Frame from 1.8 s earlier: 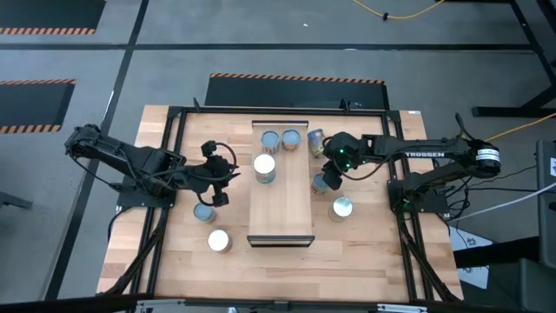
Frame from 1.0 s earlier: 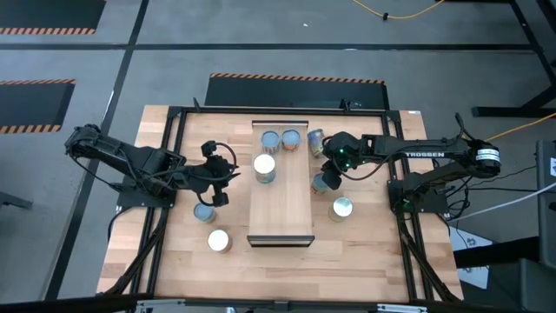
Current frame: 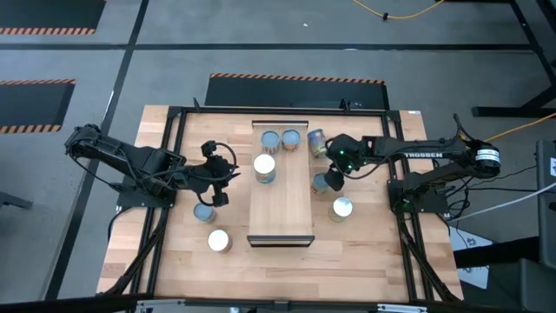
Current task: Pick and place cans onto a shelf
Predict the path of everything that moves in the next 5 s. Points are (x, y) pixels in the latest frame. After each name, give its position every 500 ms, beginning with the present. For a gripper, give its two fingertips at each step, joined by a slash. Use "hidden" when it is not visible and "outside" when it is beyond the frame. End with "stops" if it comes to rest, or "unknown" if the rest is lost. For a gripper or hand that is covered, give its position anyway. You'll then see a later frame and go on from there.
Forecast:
green and orange can: (320, 184) (320, 184) (322, 184) (330, 178) (311, 161) (300, 156) stops
robot's left gripper: (239, 168)/(241, 173) (239, 168)/(241, 173) (239, 168)/(241, 173) (239, 168)/(241, 173) (239, 168)/(241, 173) (239, 168)/(241, 173) (239, 168)/(241, 173) (239, 168)/(241, 173) (239, 168)/(241, 173) (233, 171)/(234, 176) (200, 184)/(202, 188)
robot's right gripper: (325, 177)/(330, 168) (324, 178)/(326, 173) (324, 176)/(325, 175) (333, 167)/(334, 167) (316, 141)/(316, 141) (301, 145)/(301, 144) (299, 146)/(300, 144) (296, 145)/(298, 141) (297, 138)/(298, 134) (308, 157)/(308, 152) (310, 167)/(310, 162)

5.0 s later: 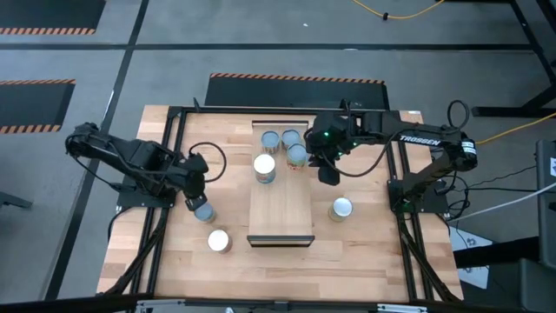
green can with blue lid: (205, 213) (205, 213) (205, 213) (209, 213) (216, 188) (227, 143) (248, 138) (258, 149) (264, 153) (269, 155) (270, 156)
robot's left gripper: (200, 184)/(202, 188) (197, 197)/(199, 201) (197, 202)/(199, 206) (202, 205)/(202, 205) (207, 190)/(207, 190) (207, 126)/(207, 126) (235, 134)/(235, 134) (246, 144)/(246, 144) (251, 147)/(251, 147) (260, 152)/(260, 153) (259, 152)/(261, 153)
robot's right gripper: (310, 167)/(310, 162) (328, 154)/(329, 149) (330, 151)/(331, 146) (334, 158)/(335, 153) (333, 163)/(334, 159) (325, 168)/(326, 164) (322, 167)/(322, 162) (321, 167)/(322, 162) (309, 165)/(309, 160) stops

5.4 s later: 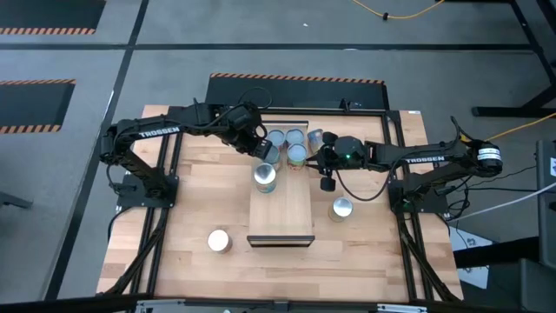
robot's left gripper: (260, 152)/(263, 153) (265, 149)/(268, 150) (263, 136)/(266, 137) (244, 159)/(245, 161) (248, 193)/(249, 196) (255, 194)/(257, 197) (261, 186)/(262, 190) (264, 184)/(265, 188) (265, 187)/(266, 191) (245, 204)/(246, 208) (234, 217)/(235, 221)
robot's right gripper: (306, 165)/(306, 161) (306, 165)/(307, 161) (307, 165)/(307, 160) (309, 161)/(310, 156) (309, 159)/(310, 154) (309, 159)/(310, 154) (309, 159)/(309, 154) (309, 159)/(309, 154) (310, 157)/(310, 152) (316, 144)/(317, 139) (325, 120)/(327, 116)

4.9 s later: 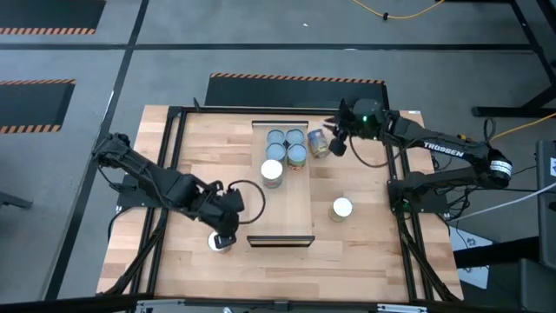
robot's right gripper: (324, 125)/(326, 121) (327, 107)/(329, 103) (337, 134)/(338, 130) (334, 156)/(335, 153) (331, 155)/(332, 152) (327, 153)/(329, 149) (325, 153)/(326, 150) (319, 152)/(320, 150) stops

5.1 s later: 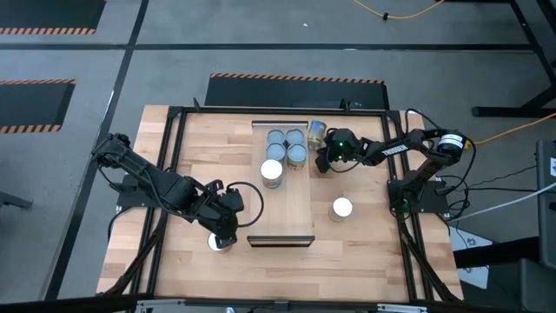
robot's right gripper: (317, 152)/(318, 151) (316, 153)/(317, 152) (319, 152)/(320, 151) (319, 149)/(320, 148) (320, 144)/(322, 144) (320, 142)/(321, 141) (320, 142)/(321, 141) (320, 142)/(321, 141) (321, 133)/(322, 132) (320, 130)/(321, 129) (320, 130)/(322, 128)

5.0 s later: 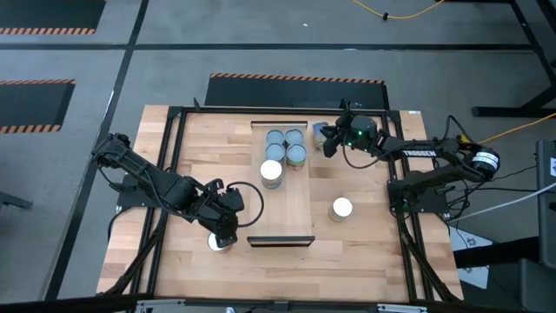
robot's right gripper: (320, 130)/(322, 128) (320, 132)/(326, 124) (336, 144)/(341, 134) (337, 148)/(341, 137) (328, 145)/(332, 136) (327, 145)/(329, 140) (327, 145)/(328, 141) (326, 144)/(328, 140) (326, 139)/(327, 134) (326, 142)/(326, 142) (324, 141)/(325, 139)

